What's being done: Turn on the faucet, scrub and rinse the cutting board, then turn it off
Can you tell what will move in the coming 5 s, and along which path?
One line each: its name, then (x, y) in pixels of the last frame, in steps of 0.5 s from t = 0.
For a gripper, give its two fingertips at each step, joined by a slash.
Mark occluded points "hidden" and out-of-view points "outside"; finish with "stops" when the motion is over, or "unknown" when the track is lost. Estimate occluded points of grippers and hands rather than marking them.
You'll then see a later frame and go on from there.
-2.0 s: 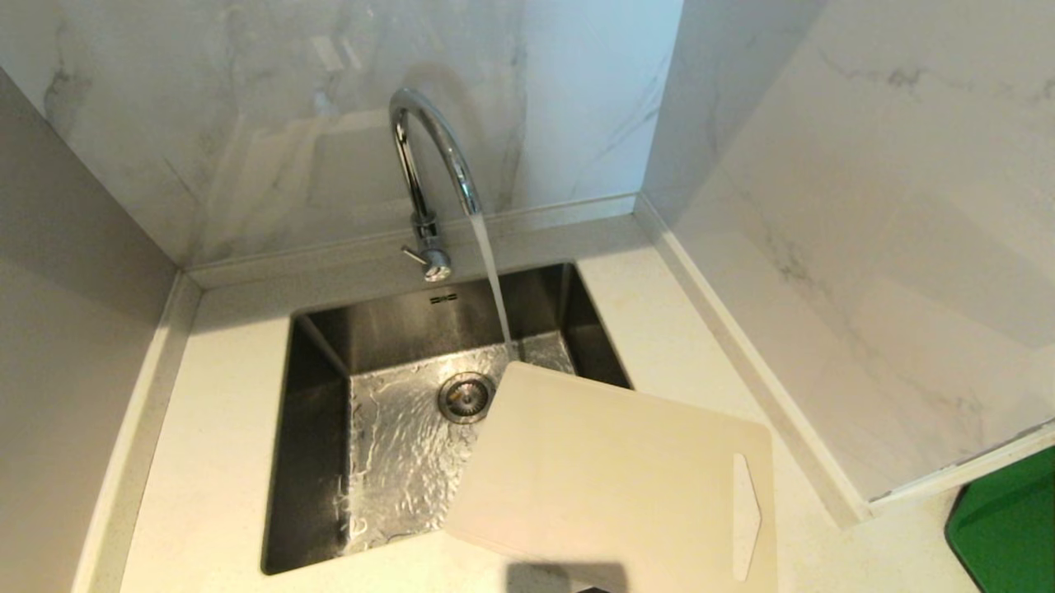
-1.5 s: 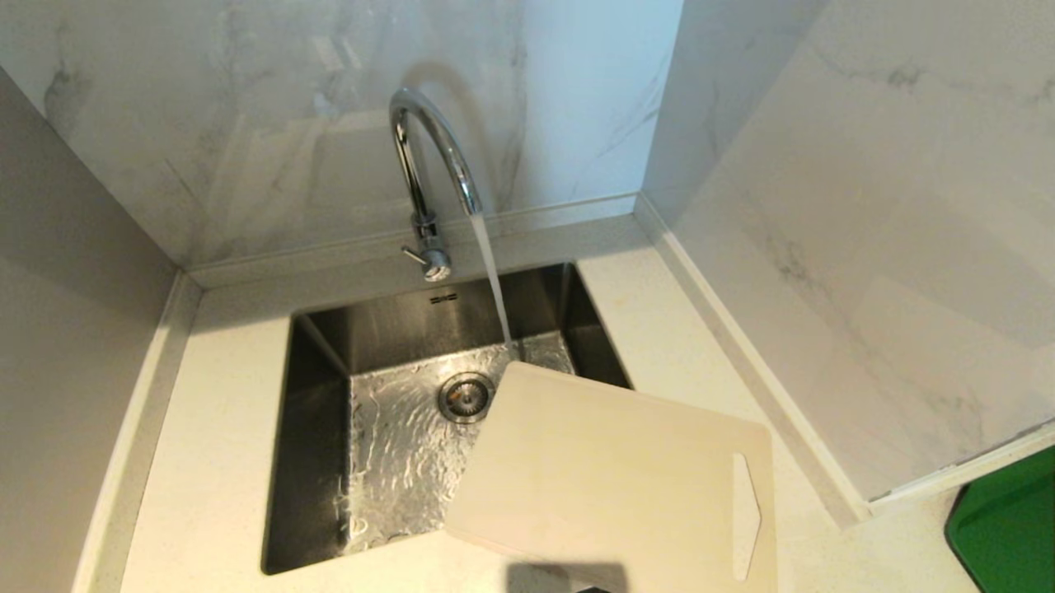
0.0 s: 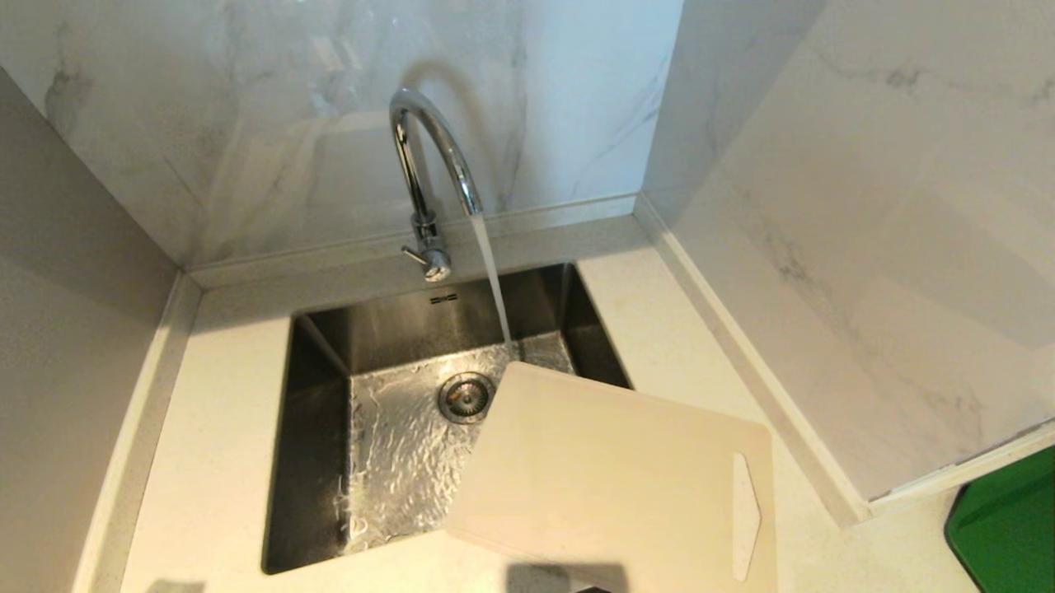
yellow sponge: hidden hidden (121, 456) (162, 459) (180, 464) (186, 466) stops
robot's left gripper: outside (42, 531)/(45, 532) (137, 469)/(140, 469) (174, 477)/(176, 477) (176, 475)/(204, 476) (152, 471)/(214, 472) (115, 428)/(195, 431) (129, 382)/(174, 392) (188, 356)/(189, 357) (276, 319)/(277, 320) (339, 313)/(340, 313)

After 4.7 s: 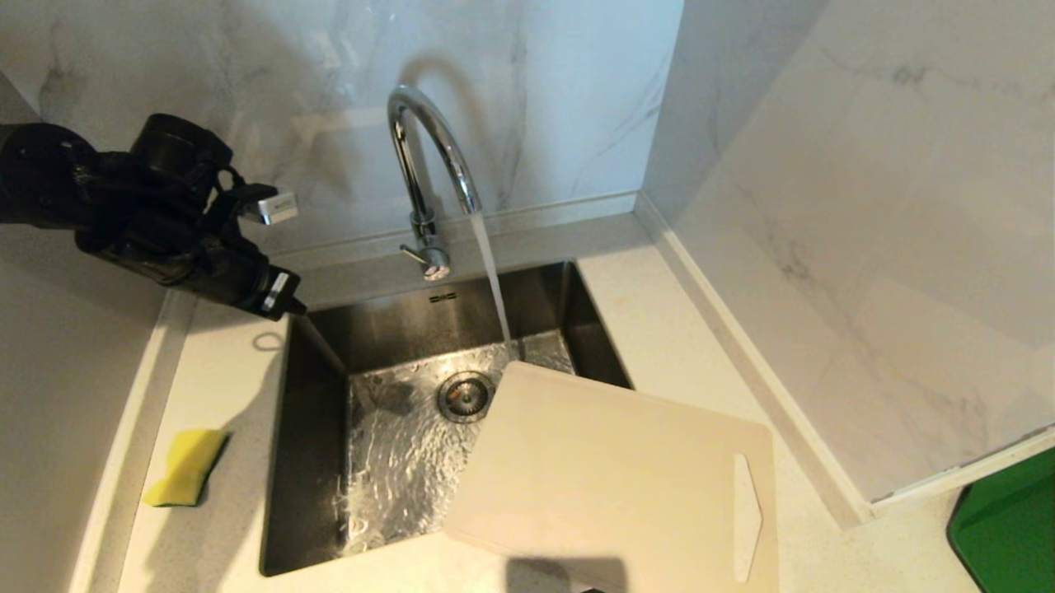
robot's left gripper: (302, 313)/(304, 313) (349, 310)/(350, 310) (367, 297)/(368, 297) (382, 285)/(383, 285) (395, 269)/(395, 269) (404, 261)/(405, 261) (406, 258)/(407, 258) (407, 250)/(408, 250) (403, 255)/(404, 255) (395, 273)/(396, 273) (407, 268)/(408, 268)

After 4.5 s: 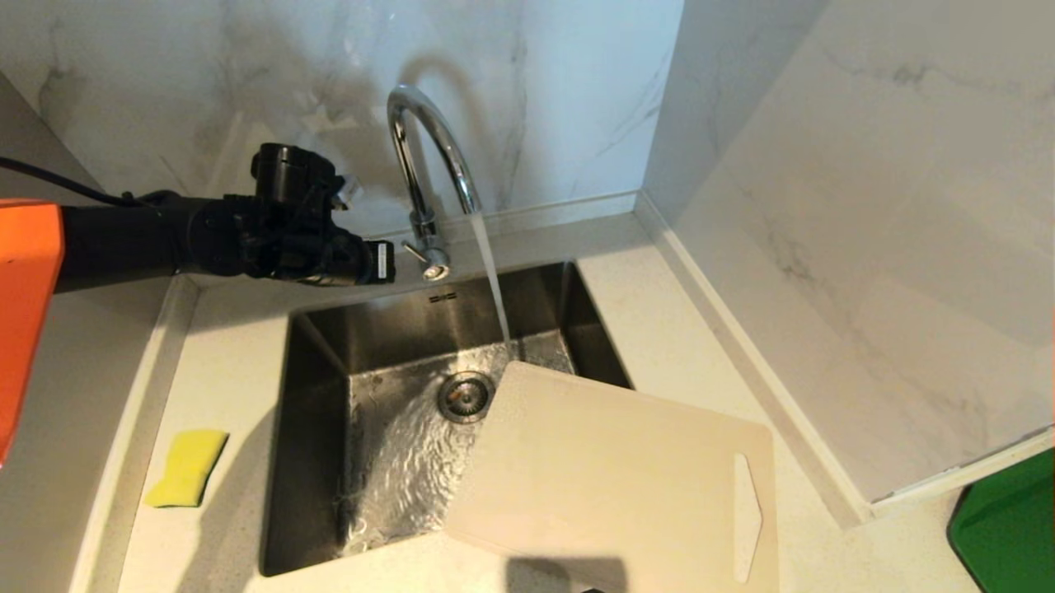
robot's left gripper: (394, 273)/(395, 273) (406, 269)/(407, 269) (411, 260)/(413, 260) (414, 255)/(415, 255) (412, 259)/(413, 259) (414, 256)/(415, 256) (415, 249)/(416, 249) (409, 252)/(410, 252) stops

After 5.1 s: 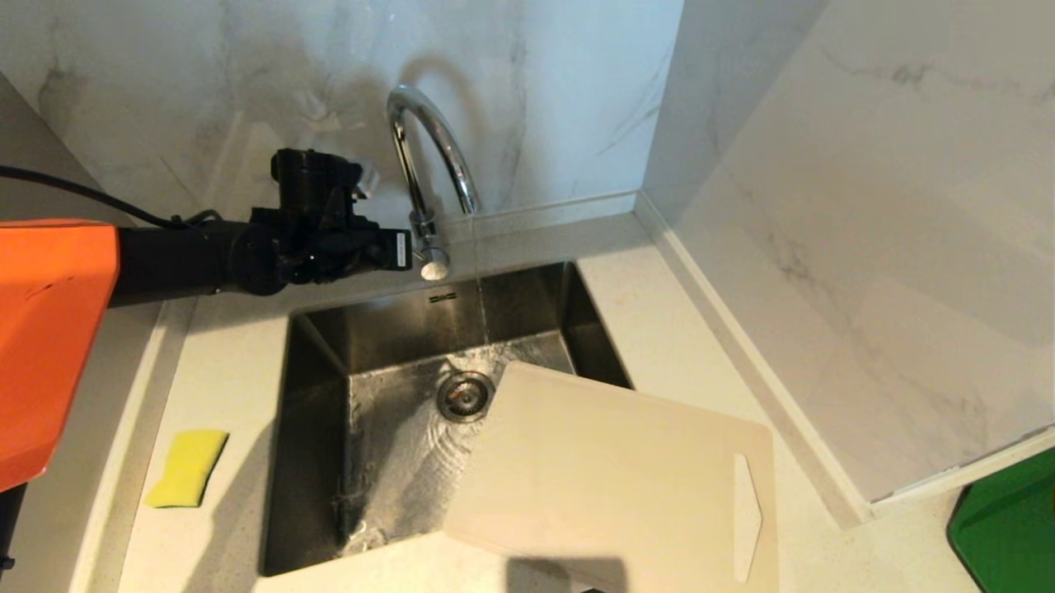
robot's left gripper: (403, 246)/(404, 246) (404, 240)/(405, 240) (402, 245)/(403, 245) (371, 276)/(372, 277) (312, 296)/(313, 296) (240, 329)/(242, 329) (195, 391)/(197, 392) (96, 482)/(98, 482) outside outside outside

